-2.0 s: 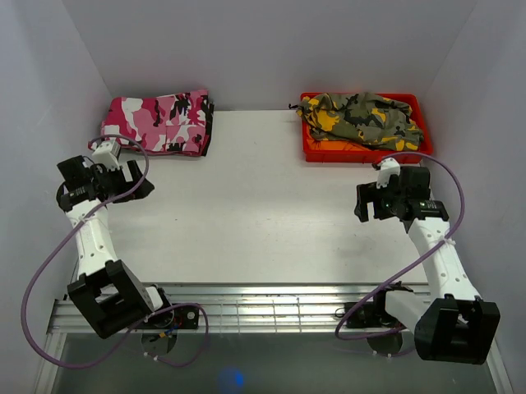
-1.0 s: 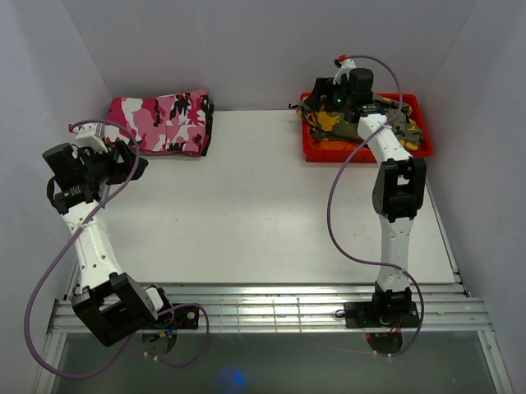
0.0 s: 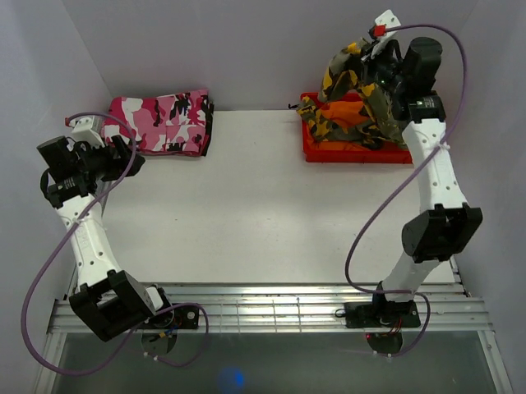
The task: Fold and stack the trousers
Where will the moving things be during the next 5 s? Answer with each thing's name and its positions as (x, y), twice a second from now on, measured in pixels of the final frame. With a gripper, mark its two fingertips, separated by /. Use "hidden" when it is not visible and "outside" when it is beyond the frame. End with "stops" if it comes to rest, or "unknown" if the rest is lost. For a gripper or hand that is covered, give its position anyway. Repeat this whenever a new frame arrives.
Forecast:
green and yellow camouflage trousers: (359, 103) (324, 164) (313, 184) (314, 185) (320, 188) (324, 190) (324, 190) (324, 190) (370, 188) (379, 173) (313, 191)
robot's left gripper: (120, 162)/(143, 158) (146, 156)/(166, 165) (213, 185)/(223, 204) (248, 202)/(254, 220) (241, 192)/(251, 212) (241, 199)/(251, 218) (239, 198)/(251, 215) (234, 195)/(247, 211) (223, 186)/(240, 202) (225, 173)/(243, 185) (237, 146)/(253, 163)
robot's right gripper: (346, 58)/(347, 58) (319, 180)/(320, 180) (321, 238)/(321, 238) (335, 226)/(341, 199) (373, 234)/(382, 213) (363, 228)/(367, 199) (375, 198)/(390, 186) (366, 223)/(371, 221) (447, 147)/(447, 147) (428, 131)/(428, 131) (298, 135)/(298, 135)

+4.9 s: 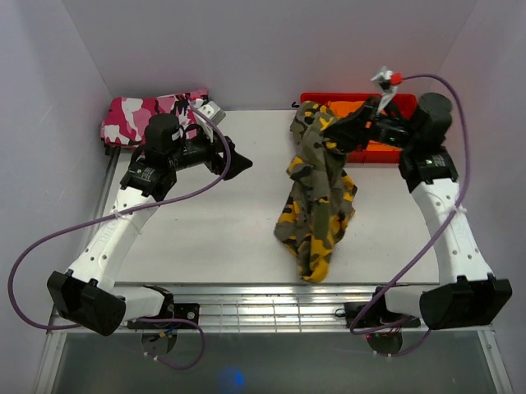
green and yellow camouflage trousers: (318, 190) (276, 195) (267, 191) (272, 188) (272, 188) (271, 188) (274, 179) (274, 184) (266, 206) (261, 217) (261, 218)
robot's left gripper: (236, 146)/(252, 162) (234, 148)/(251, 164) (232, 166)/(232, 166) (230, 180)/(231, 180) (233, 181)/(234, 182) (228, 176)/(229, 177) (218, 168)/(219, 168) (188, 150)/(190, 150) (166, 186)/(167, 186) (125, 184)/(144, 188) (151, 174)/(166, 180)
robot's right gripper: (322, 128)/(322, 128) (242, 147)/(242, 147) (250, 128)/(259, 116) (317, 118)/(338, 114) (324, 132)/(345, 128) (316, 141)/(335, 140) (340, 126)/(340, 126) (419, 136)/(419, 136) (388, 199)/(391, 200) (391, 200)/(414, 194) (373, 208)/(385, 194)

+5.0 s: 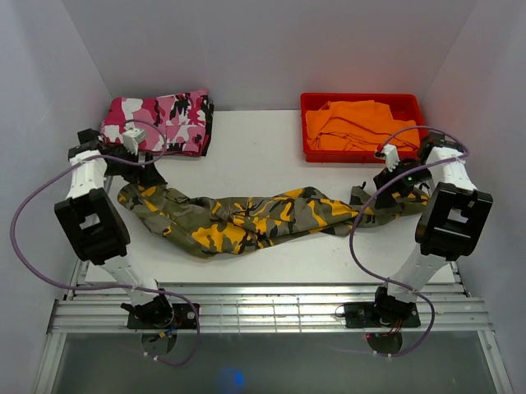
green and yellow camouflage trousers: (261, 218) (258, 211) (252, 196) (247, 186) (247, 187) (248, 188) (260, 191) (284, 196) (286, 196) (285, 193) (275, 182)
robot's left gripper: (149, 174)/(164, 180) (161, 193)/(170, 196) (137, 185)/(137, 185) (127, 163)/(127, 163) (111, 151)/(126, 151) (127, 181)/(148, 184) (113, 203)/(135, 201) (114, 197)/(130, 196) (125, 200)/(141, 210) (160, 200)/(167, 216) (146, 177)/(146, 177)
robot's right gripper: (376, 206)/(388, 192) (377, 214)/(379, 211) (393, 205)/(393, 204) (378, 169)/(378, 169) (366, 164)/(378, 149) (355, 216)/(363, 201) (351, 202)/(351, 202) (377, 180)/(377, 180) (407, 176)/(407, 176) (409, 182)/(409, 181) (422, 180)/(422, 180)

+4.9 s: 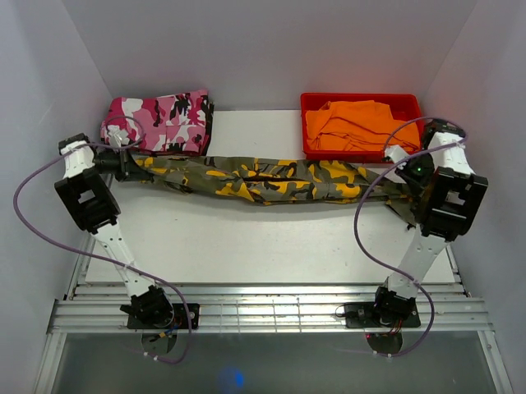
green and yellow camouflage trousers: (275, 181) (275, 183) (272, 179) (269, 179) (269, 185) (271, 188) (273, 189) (271, 188) (266, 185) (265, 170) (243, 231)
robot's left gripper: (150, 177)/(150, 177) (155, 183)/(155, 183) (145, 172)/(145, 172) (141, 176)/(147, 165) (132, 185)/(143, 188) (127, 201)/(134, 206) (134, 162)/(146, 170) (142, 160)/(154, 164) (150, 160)/(157, 163) (146, 146)/(146, 146) (92, 153)/(92, 153)
robot's right gripper: (416, 194)/(416, 194) (411, 199)/(411, 199) (427, 191)/(427, 191) (397, 184)/(397, 184) (397, 185)/(397, 185) (408, 220)/(411, 214) (410, 172)/(423, 153) (367, 195)/(380, 180) (373, 184)/(373, 183) (391, 160)/(391, 160) (405, 175)/(405, 175)

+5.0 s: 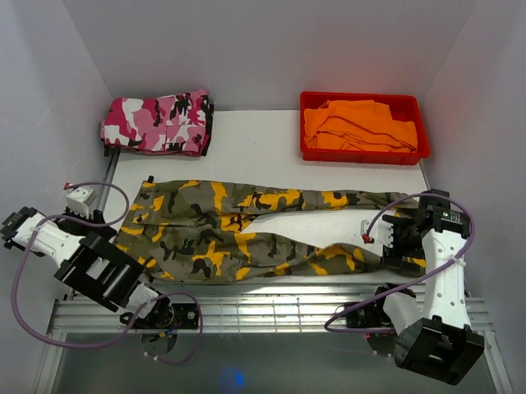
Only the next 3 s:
green and yellow camouflage trousers: (242, 232) (249, 244) (248, 247) (240, 243) (237, 241) (237, 241) (246, 236)
robot's left gripper: (102, 224)/(116, 230) (127, 183)/(142, 192) (151, 201)/(157, 201) (127, 195)/(138, 195) (128, 195)/(140, 196) (128, 195)/(140, 196) (132, 198)/(142, 199)
robot's right gripper: (399, 265)/(400, 237) (397, 205)/(403, 192) (386, 209)/(397, 195) (419, 210)/(435, 194) (402, 200)/(415, 189) (401, 196)/(401, 195) (450, 171)/(450, 171)

